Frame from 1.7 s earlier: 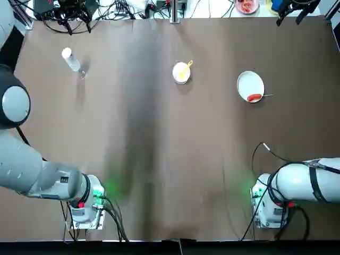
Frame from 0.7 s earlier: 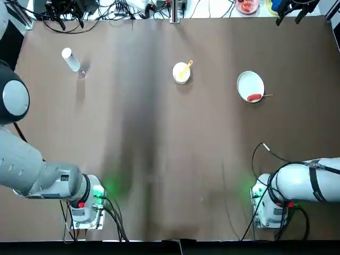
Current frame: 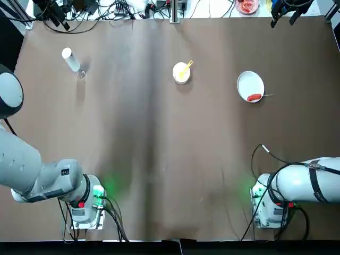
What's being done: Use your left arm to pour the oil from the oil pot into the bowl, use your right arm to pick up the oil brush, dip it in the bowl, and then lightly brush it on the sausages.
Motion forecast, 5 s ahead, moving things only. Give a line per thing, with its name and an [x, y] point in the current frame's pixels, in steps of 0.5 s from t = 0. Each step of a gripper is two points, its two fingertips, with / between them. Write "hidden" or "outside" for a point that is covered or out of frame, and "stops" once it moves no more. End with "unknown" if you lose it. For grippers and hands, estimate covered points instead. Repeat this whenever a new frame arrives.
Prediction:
clear oil bottle with white cap: [73, 63] [73, 63] [73, 63] [73, 63] [73, 63] [73, 63] [75, 62] [77, 61] [77, 59] [79, 55] [88, 44]
left gripper: [57, 26]/[68, 30] [55, 34]/[58, 27] [53, 45]/[53, 32] [58, 57]/[57, 43] [64, 63]/[62, 48] [69, 67]/[67, 52] [77, 67]/[74, 54] [82, 66]/[79, 54] [82, 64]/[79, 54] [84, 59]/[82, 51] [93, 49]/[91, 40]

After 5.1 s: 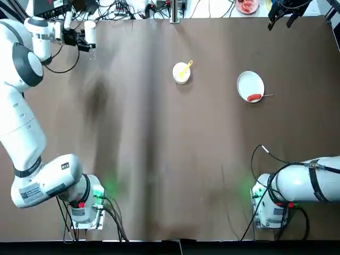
clear oil bottle with white cap: [91, 40] [109, 32] [139, 34] [153, 43] [161, 54] [164, 60] [165, 61] [154, 45] [138, 43] [120, 40] [110, 45]
left gripper: [96, 46]/[95, 36] [113, 38]/[112, 27] [142, 41]/[141, 30] [156, 52]/[156, 39] [162, 64]/[165, 46] [165, 71]/[171, 50] [166, 71]/[172, 50] [155, 55]/[156, 40] [140, 51]/[141, 38] [123, 47]/[124, 34] [114, 52]/[114, 40]
right gripper: [270, 30]/[288, 28] [269, 30]/[287, 28] [268, 30]/[287, 28] [269, 30]/[287, 28] [269, 30]/[288, 28] [269, 30]/[288, 28] [269, 30]/[288, 28] [268, 31]/[287, 28] [264, 34]/[282, 30] stops

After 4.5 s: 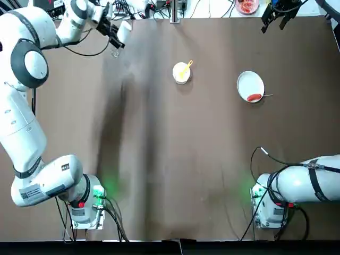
clear oil bottle with white cap: [121, 39] [111, 44] [101, 49] [91, 54] [87, 56] [80, 56] [76, 56] [76, 57] [78, 59] stops
left gripper: [124, 46]/[124, 34] [114, 51]/[114, 40] [105, 56]/[104, 46] [95, 61]/[95, 51] [92, 63]/[91, 53] [86, 63]/[84, 53] [82, 62]/[80, 52] [82, 63]/[80, 52] [83, 65]/[80, 51] [82, 66]/[79, 50] [74, 67]/[71, 48]
right gripper: [263, 33]/[282, 30] [262, 33]/[280, 30] [260, 34]/[278, 30] [257, 35]/[274, 30] [225, 43]/[240, 42] [203, 48]/[215, 49] [192, 54]/[201, 54] [188, 61]/[194, 61] [188, 64]/[192, 65] stops

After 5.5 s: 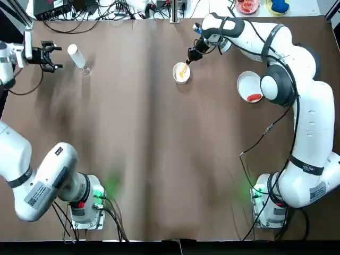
yellow oil brush: [184, 70] [184, 61] [215, 55] [240, 70] [251, 81] [255, 86] [261, 81] [261, 77] [258, 80] [252, 83] [242, 85]
left gripper: [63, 66]/[62, 49] [74, 44]/[77, 27] [99, 40]/[101, 25] [101, 43]/[100, 36] [106, 47]/[95, 42] [105, 54]/[89, 49] [99, 57]/[81, 53] [96, 57]/[78, 53] [91, 48]/[72, 46] [87, 41]/[68, 40] [86, 39]/[67, 38]
right gripper: [186, 63]/[189, 64] [188, 53]/[190, 54] [219, 44]/[222, 45] [243, 60]/[245, 61] [254, 70]/[256, 71] [257, 74]/[259, 75] [262, 70]/[265, 71] [260, 66]/[262, 67] [255, 70]/[257, 70] [248, 73]/[250, 73] [240, 75]/[242, 75]

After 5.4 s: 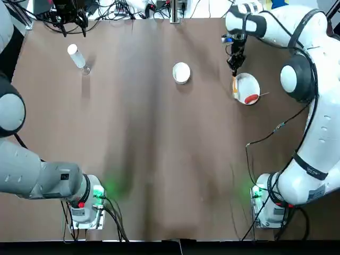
yellow oil brush: [235, 87] [221, 81] [203, 70] [190, 67] [187, 70] stops
left gripper: [85, 37]/[65, 37] [86, 34]/[67, 35] [85, 27]/[65, 29] [80, 20]/[60, 23] [78, 18]/[57, 21] [79, 20]/[58, 22] [81, 23]/[60, 24] stops
right gripper: [233, 76]/[235, 76] [222, 70]/[224, 70] [206, 59]/[208, 61] [195, 58]/[198, 60] [192, 62]/[194, 63] [191, 63]/[193, 64] [190, 64]/[192, 66] [190, 63]/[193, 66] [190, 60]/[196, 68] [194, 54]/[204, 67] [215, 45]/[227, 55]

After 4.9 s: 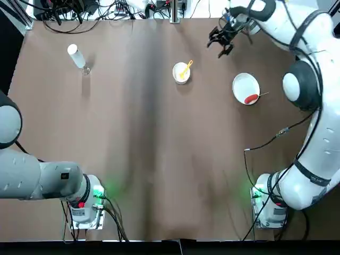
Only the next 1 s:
right gripper: [208, 47]/[219, 57] [235, 34]/[249, 42] [253, 25]/[270, 27]

